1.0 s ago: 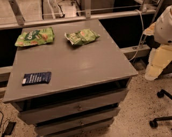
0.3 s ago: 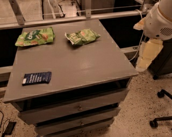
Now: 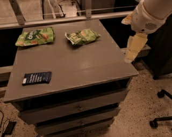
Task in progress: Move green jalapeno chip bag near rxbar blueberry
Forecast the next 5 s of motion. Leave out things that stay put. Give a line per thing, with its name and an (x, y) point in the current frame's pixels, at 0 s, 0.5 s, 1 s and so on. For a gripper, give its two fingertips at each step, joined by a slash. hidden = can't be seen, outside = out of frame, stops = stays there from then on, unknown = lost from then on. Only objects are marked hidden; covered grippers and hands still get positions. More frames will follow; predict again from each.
green jalapeno chip bag: (82, 37) (82, 37) (82, 37) (82, 37) (82, 37) (82, 37) (82, 37) (81, 38) (81, 36) (77, 33) (71, 29)
robot gripper with yellow fingers: (122, 22)/(128, 61) (104, 17)/(110, 53) (89, 14)/(94, 48) (87, 16)/(91, 49) (85, 17)/(88, 49) (83, 20)/(86, 50) (81, 26)/(83, 49) (79, 34)/(80, 48) (78, 36)/(79, 41) (73, 31)/(74, 37) (66, 26)/(67, 31)

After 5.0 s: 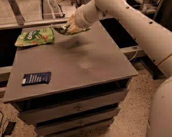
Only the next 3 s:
green jalapeno chip bag: (71, 29) (65, 31) (59, 33) (51, 36) (43, 39) (41, 47) (45, 67)
robot gripper with yellow fingers: (66, 26)/(67, 31) (60, 27)/(61, 33) (54, 29)/(56, 35) (46, 30)/(49, 37) (40, 33)/(42, 40) (35, 28)/(41, 46) (31, 10)/(49, 60)

